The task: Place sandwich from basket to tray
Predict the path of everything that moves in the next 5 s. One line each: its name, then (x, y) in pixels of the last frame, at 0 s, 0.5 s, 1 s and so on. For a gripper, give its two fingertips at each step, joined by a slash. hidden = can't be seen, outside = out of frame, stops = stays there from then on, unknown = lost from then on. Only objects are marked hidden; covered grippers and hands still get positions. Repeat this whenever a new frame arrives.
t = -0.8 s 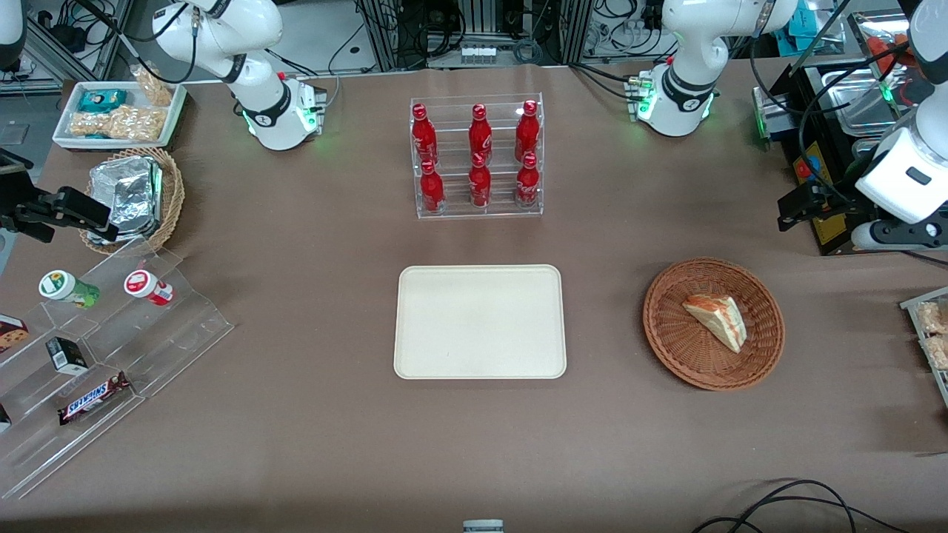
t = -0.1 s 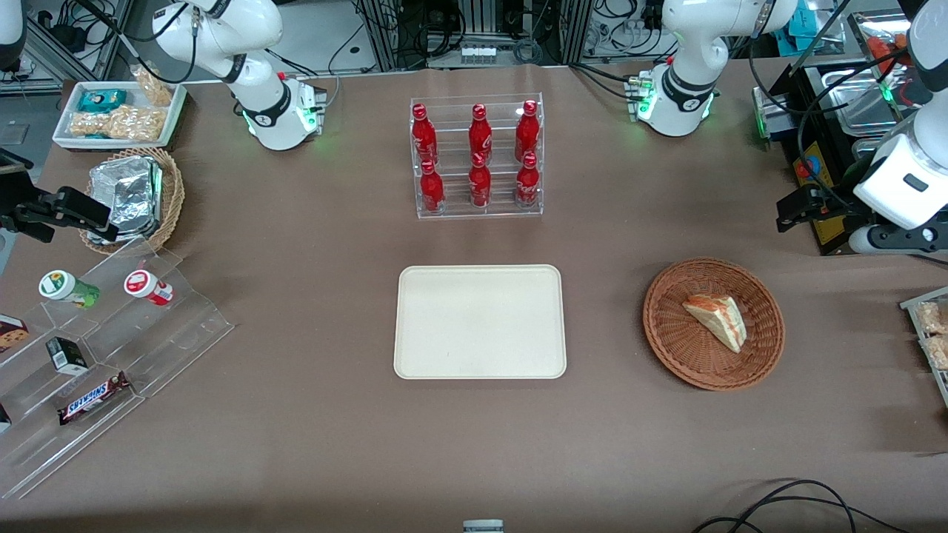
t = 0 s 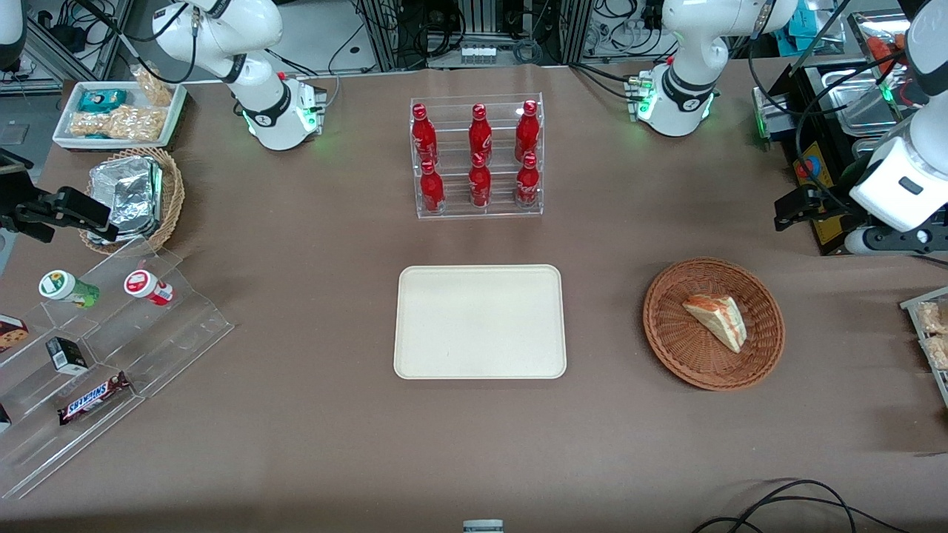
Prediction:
triangular sandwich: (717, 320) (717, 320) (717, 320) (717, 320) (720, 317) (710, 310) (609, 323) (509, 325) (480, 325) stops
gripper: (778, 226)/(838, 226) (749, 247)/(803, 247) (716, 296)/(758, 283) (717, 320)/(737, 287) (713, 320)/(720, 302) (724, 302)/(728, 296) (601, 309)/(607, 306) (493, 305)/(499, 303) (478, 309)/(485, 307) (464, 311)/(494, 304) (506, 282)/(554, 267)

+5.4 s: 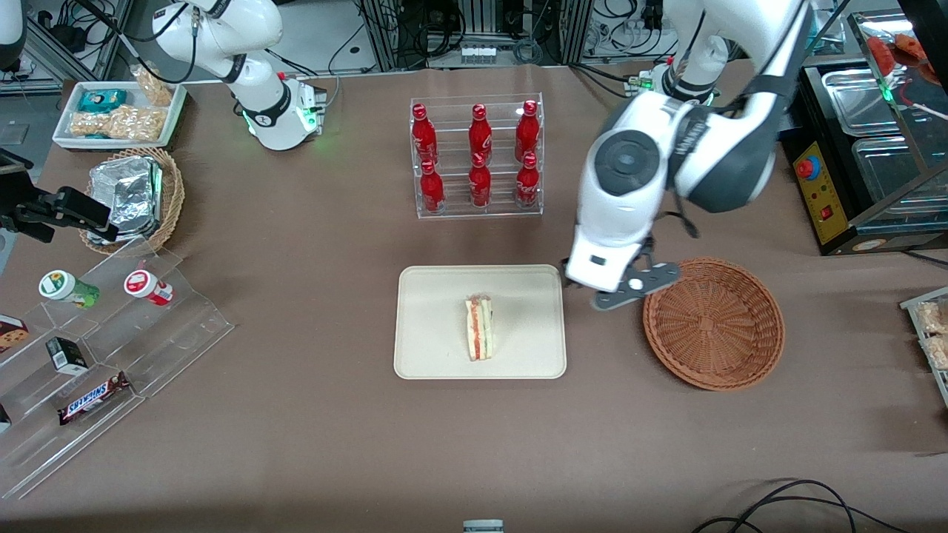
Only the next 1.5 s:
gripper: (582, 283)/(629, 264) (675, 261)/(726, 247) (741, 223)/(797, 217) (778, 221)/(841, 223)

